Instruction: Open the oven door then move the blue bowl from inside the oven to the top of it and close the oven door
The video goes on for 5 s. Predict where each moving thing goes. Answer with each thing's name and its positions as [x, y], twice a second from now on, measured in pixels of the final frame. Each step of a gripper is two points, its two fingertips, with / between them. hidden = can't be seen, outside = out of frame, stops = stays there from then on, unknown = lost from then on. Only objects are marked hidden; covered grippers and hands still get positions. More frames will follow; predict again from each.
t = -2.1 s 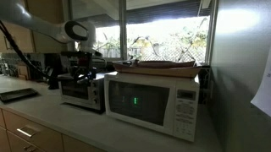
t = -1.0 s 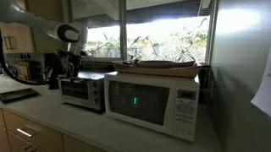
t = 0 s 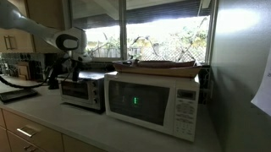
toaster oven door: [75, 90] [75, 90] [73, 91] [70, 93] [68, 94] [66, 96] [65, 99] [65, 102] [64, 107] stops
gripper: [75, 85]/[77, 80] [75, 86]/[76, 81] [70, 89]/[72, 84] [65, 95]/[68, 90] [60, 101]/[64, 95] [56, 107]/[60, 101] [55, 109]/[59, 104] [53, 113]/[57, 108] [52, 116]/[56, 111] [57, 110]/[61, 104] [56, 109]/[61, 103]

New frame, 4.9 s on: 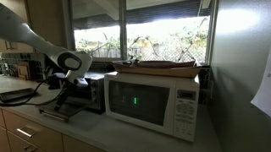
gripper: [56, 111]/[61, 105] [56, 101]/[64, 94] [60, 94]/[69, 87] [57, 96]/[68, 90] [56, 96]/[68, 90] [62, 88]/[74, 83] [61, 88]/[74, 83] [65, 87]/[77, 83] [67, 88]/[79, 84] [70, 89]/[77, 86] [75, 86]/[76, 86]

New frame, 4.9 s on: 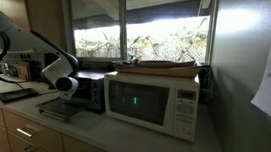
blue bowl: hidden hidden hidden hidden hidden [65, 86] [59, 81] [60, 74] [68, 71] [76, 72] [81, 73]
gripper: [75, 87]/[76, 86] [75, 86]/[76, 86] [72, 86]/[73, 86] [69, 87]/[70, 87] [66, 85]/[67, 85] [57, 87]/[58, 86] [48, 83]/[48, 82] [48, 73]/[49, 73] [58, 71]/[59, 71] [69, 71]/[69, 71] [75, 72]/[75, 72]

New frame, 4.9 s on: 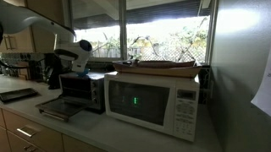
gripper: [74, 72]/[74, 72] [72, 74]/[75, 72] [67, 76]/[74, 69] [65, 81]/[69, 71] [64, 87]/[66, 77] [68, 91]/[65, 80] [72, 106]/[67, 94] [74, 114]/[68, 102] [72, 118]/[68, 105] [69, 115]/[68, 101] [67, 108]/[68, 93]

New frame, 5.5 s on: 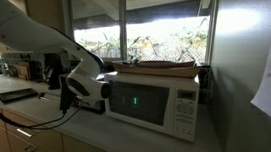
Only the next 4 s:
toaster oven door: [65, 99] [67, 96] [68, 94] [71, 92] [74, 91] stops
gripper: [67, 100]/[68, 85] [67, 95]/[68, 81] [70, 91]/[72, 77] [76, 90]/[77, 77] [81, 89]/[82, 76] [83, 89]/[84, 76] [83, 85]/[80, 72] [82, 72]/[75, 62] [81, 69]/[74, 60]

